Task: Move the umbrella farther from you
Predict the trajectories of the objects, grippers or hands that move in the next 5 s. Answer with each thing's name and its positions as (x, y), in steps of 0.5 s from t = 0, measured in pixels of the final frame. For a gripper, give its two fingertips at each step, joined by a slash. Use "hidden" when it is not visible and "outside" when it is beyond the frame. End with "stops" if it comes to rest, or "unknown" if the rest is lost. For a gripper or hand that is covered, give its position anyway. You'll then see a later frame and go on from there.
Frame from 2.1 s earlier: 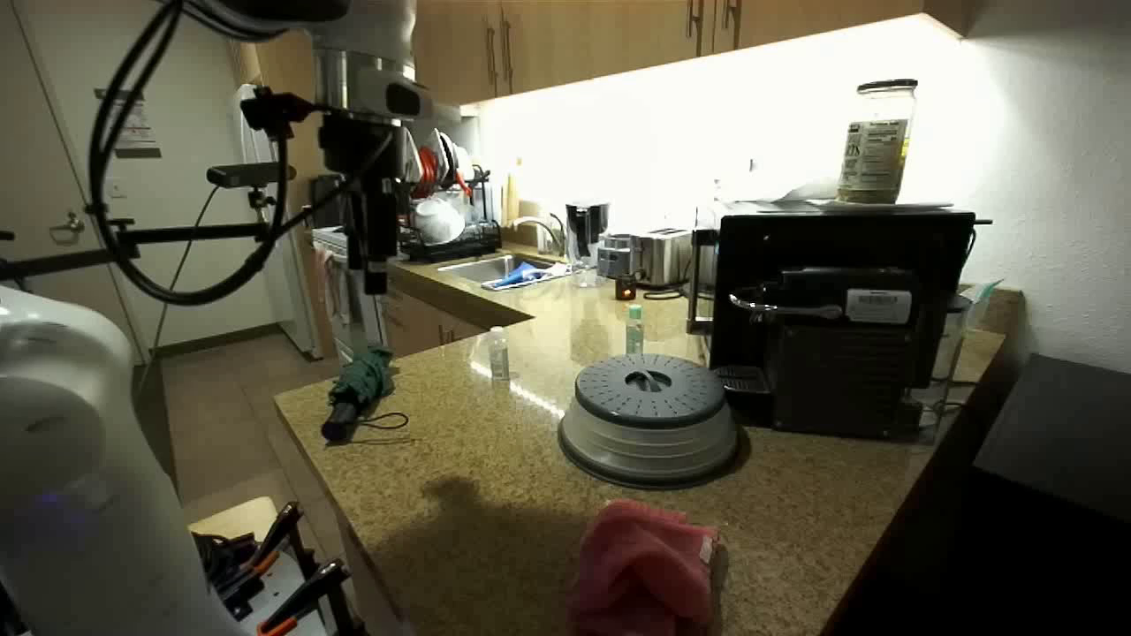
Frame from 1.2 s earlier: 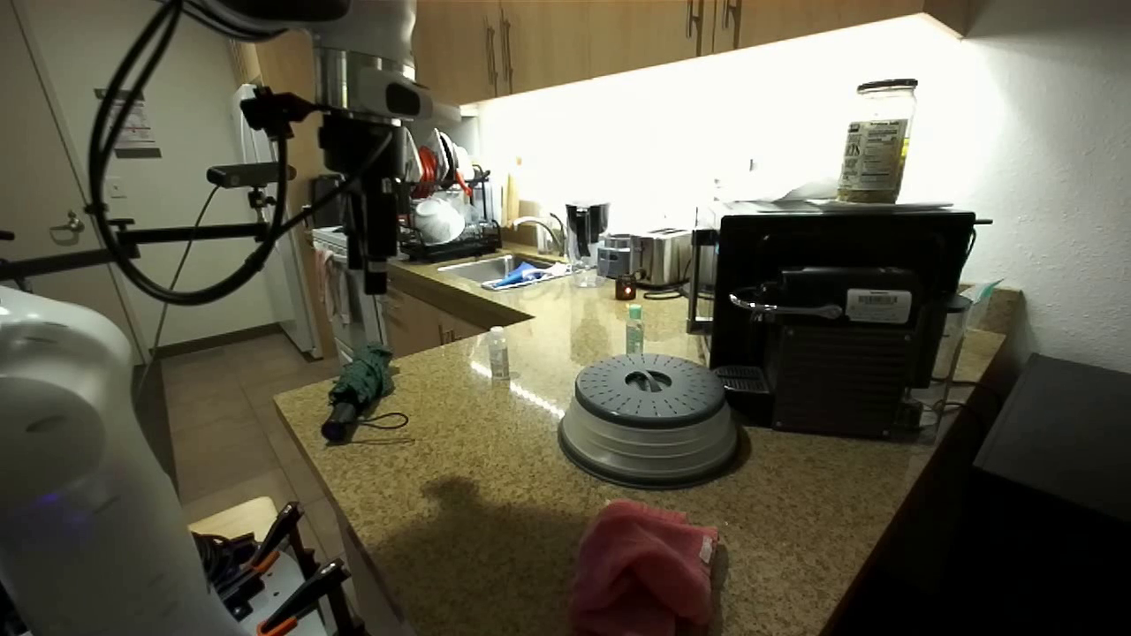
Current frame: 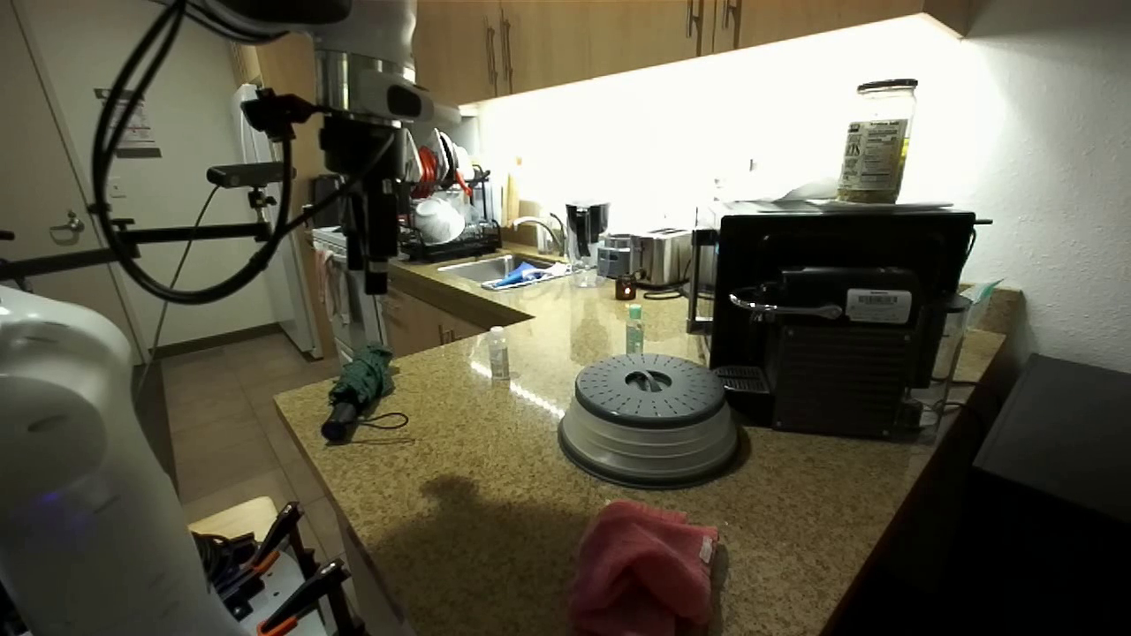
gripper: (375, 294)/(359, 273) (376, 303)/(350, 283) (394, 307)/(356, 287) (407, 316)/(361, 297) (404, 316)/(354, 300) (390, 316)/(337, 300) (389, 314)/(336, 301) (404, 330)/(357, 319) (392, 327)/(350, 315) stops

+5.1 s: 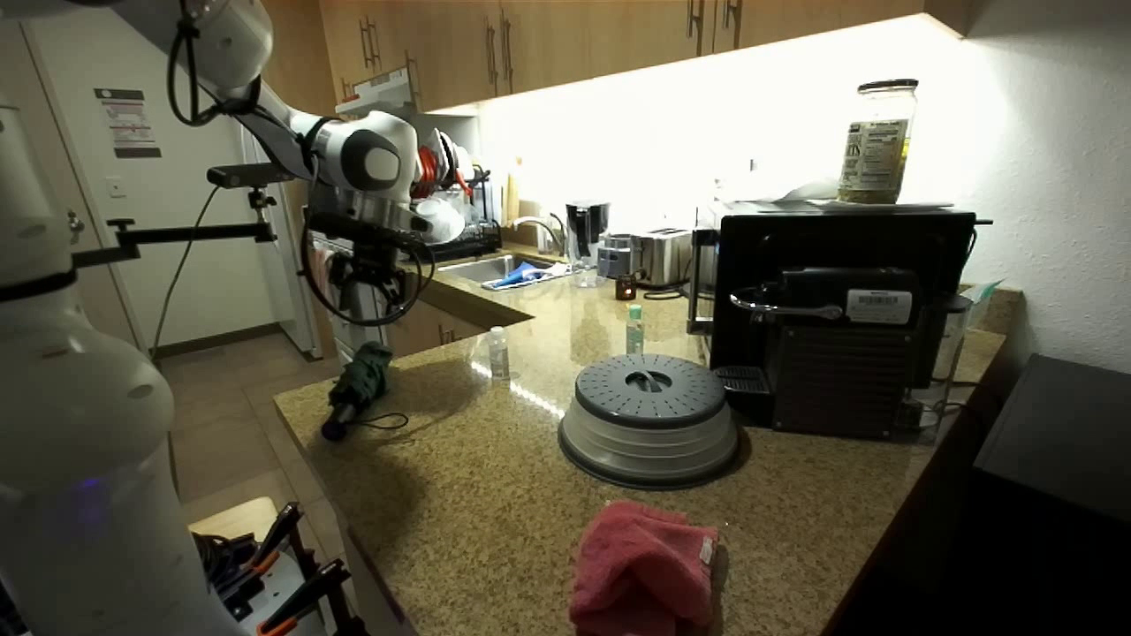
gripper: (387, 323)/(346, 311) (387, 323)/(346, 311) (387, 323)/(346, 311) (380, 325)/(336, 315) (377, 337)/(330, 327) (379, 352)/(331, 342) (392, 351)/(345, 343) (393, 348)/(347, 342) (382, 359)/(334, 352) (374, 368)/(323, 363) (380, 375)/(330, 373)

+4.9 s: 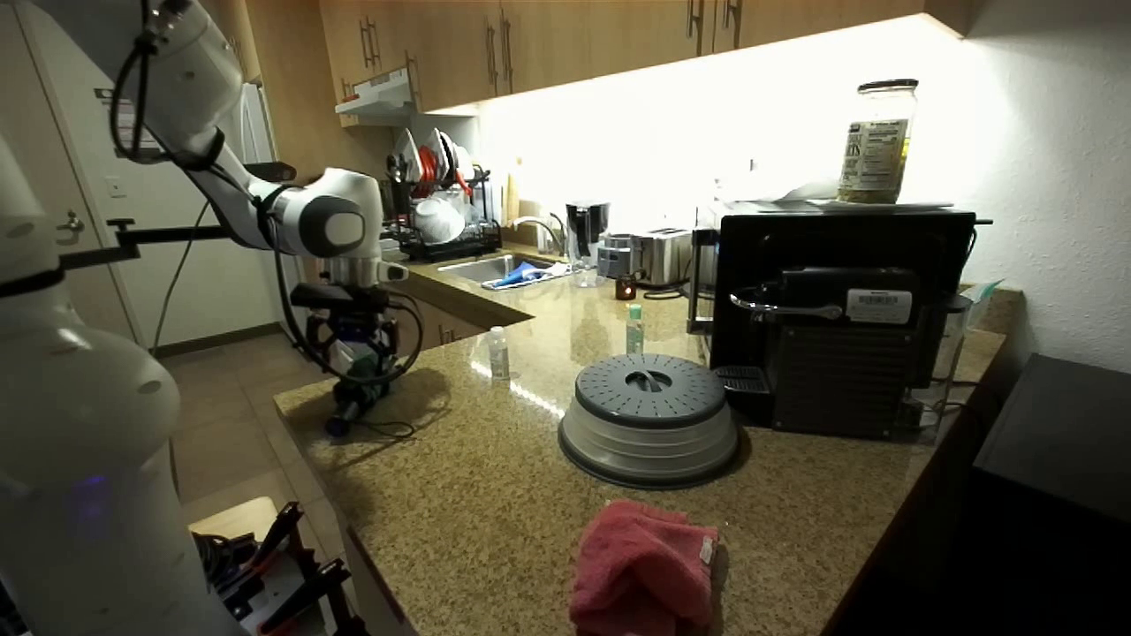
green folded umbrella: (359, 390) (359, 389) (359, 388) (360, 377) (358, 345) (356, 315) (369, 300) (383, 285) (405, 270) (429, 255) (453, 243)
gripper: (379, 375)/(329, 372) (381, 383)/(339, 382) (375, 389)/(350, 388) (379, 384)/(356, 381) (384, 348)/(363, 343) (381, 315)/(364, 309) (393, 302)/(375, 298) (404, 297)/(385, 293) (426, 279)/(405, 276) (449, 258)/(426, 257) (477, 254)/(453, 253)

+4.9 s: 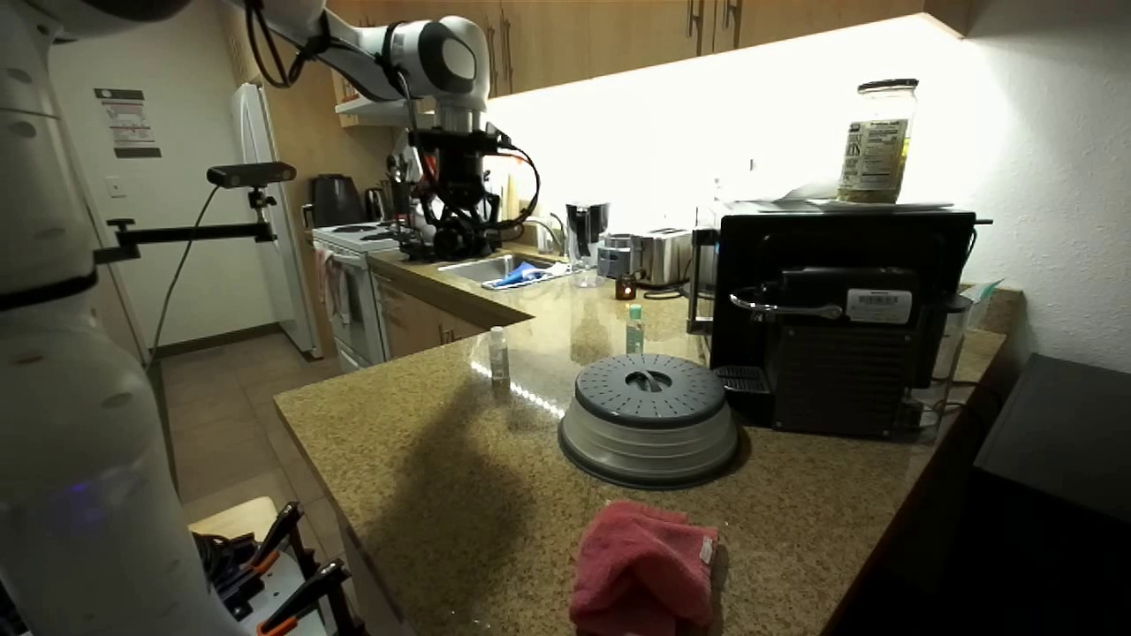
green folded umbrella: (449, 242) (480, 246) (500, 249) (515, 252) (528, 255) (534, 257) (537, 261) (535, 263) (543, 266) (556, 272) (570, 283)
gripper: (472, 253)/(449, 252) (499, 255)/(476, 253) (511, 258)/(489, 255) (528, 264)/(507, 262) (539, 266)/(517, 265) (543, 265)/(521, 264) (547, 272)/(525, 271) (546, 272)/(525, 271) (548, 276)/(526, 275) (565, 281)/(543, 282) (580, 289)/(559, 290)

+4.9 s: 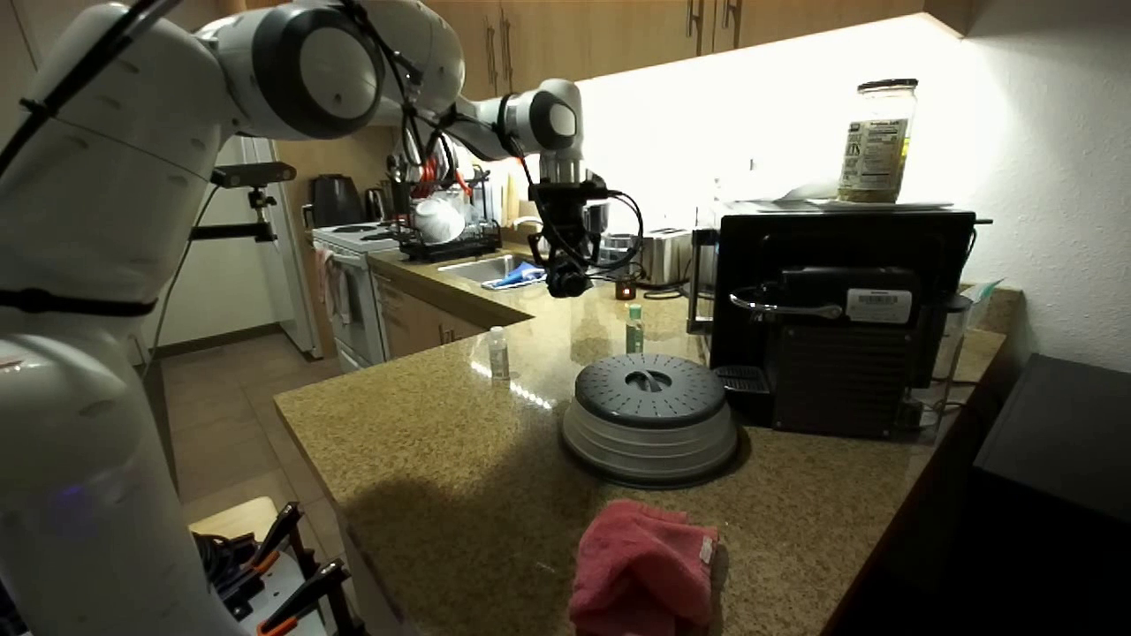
green folded umbrella: (567, 279) (576, 294) (571, 311) (567, 319) (563, 325) (563, 334) (566, 345) (568, 357) stops
gripper: (577, 287)/(555, 288) (587, 299)/(566, 300) (579, 321)/(558, 320) (579, 325)/(558, 324) (570, 333)/(549, 331) (571, 339)/(551, 338) (574, 346)/(554, 345) (578, 357)/(558, 355) (583, 356)/(556, 354) (591, 333)/(549, 330) (562, 301)/(520, 297)

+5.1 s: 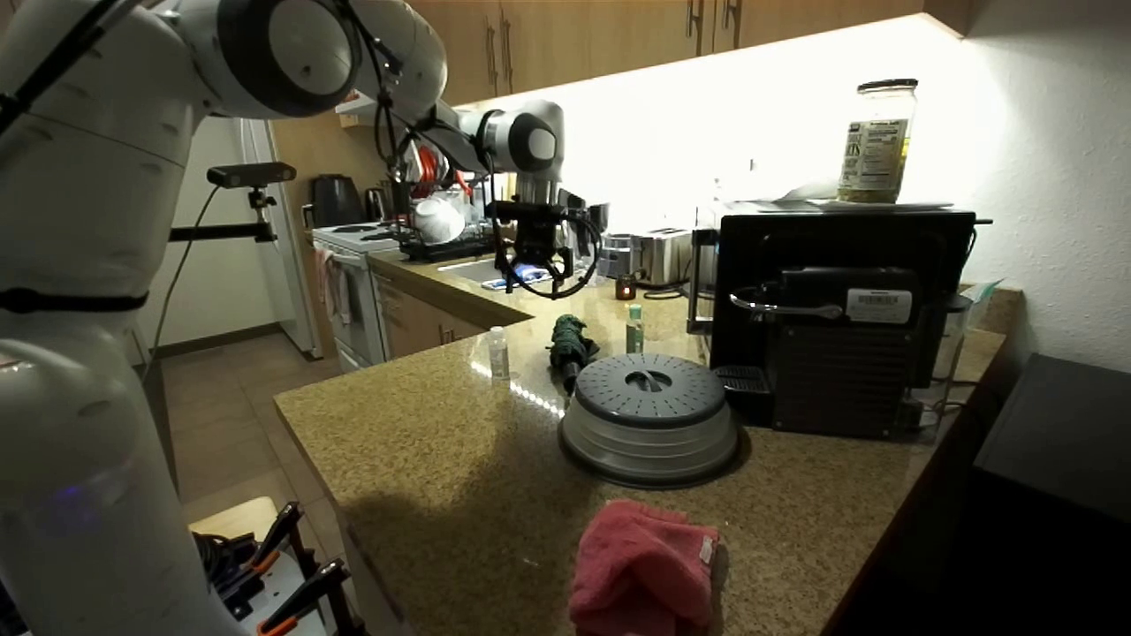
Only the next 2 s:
gripper: (553, 300)/(512, 294) (534, 310)/(501, 298) (517, 313)/(492, 297) (511, 305)/(488, 290) (508, 303)/(485, 288)

